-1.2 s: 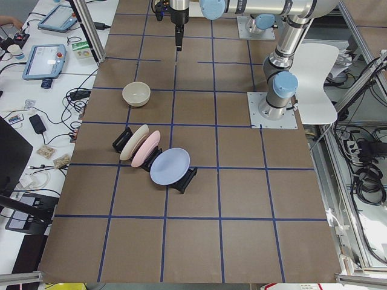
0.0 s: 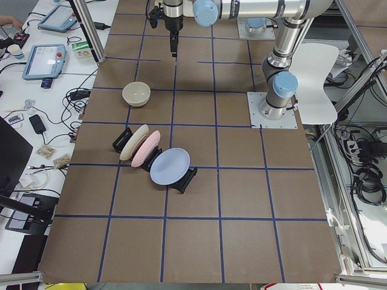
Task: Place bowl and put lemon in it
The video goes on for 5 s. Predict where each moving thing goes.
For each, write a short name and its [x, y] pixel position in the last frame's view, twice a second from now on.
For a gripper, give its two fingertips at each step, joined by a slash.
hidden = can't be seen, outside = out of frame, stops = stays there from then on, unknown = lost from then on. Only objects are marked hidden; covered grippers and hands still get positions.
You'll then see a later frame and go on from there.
cream bowl: [136, 94] [136, 94] [136, 94] [137, 92] [138, 89] [139, 85] [156, 66] [169, 55] stops
right black gripper (near arm): [174, 57]/[174, 54] [157, 78]/[158, 74] [141, 100]/[141, 94] [133, 107]/[134, 102] [135, 102]/[135, 98] [136, 96]/[136, 94] [155, 76]/[155, 74] [169, 64]/[169, 62] [171, 65]/[171, 61] [170, 64]/[170, 60] [169, 63]/[169, 58]
left black gripper (far arm): outside outside [169, 6]/[169, 2] outside outside outside outside outside [166, 8]/[166, 4] [165, 20]/[165, 16] [163, 37]/[164, 32]

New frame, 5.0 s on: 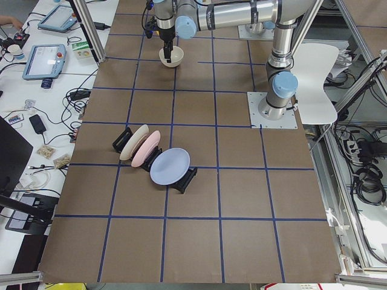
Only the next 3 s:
right black gripper (near arm): [169, 63]/[169, 59] [174, 58]/[174, 54] [178, 54]/[178, 50] stops
left black gripper (far arm): [163, 36]/[164, 32] [166, 47]/[167, 42] [169, 57]/[169, 52] [169, 60]/[169, 55] [172, 49]/[173, 43] [177, 30]/[177, 25] [178, 28]/[178, 24]

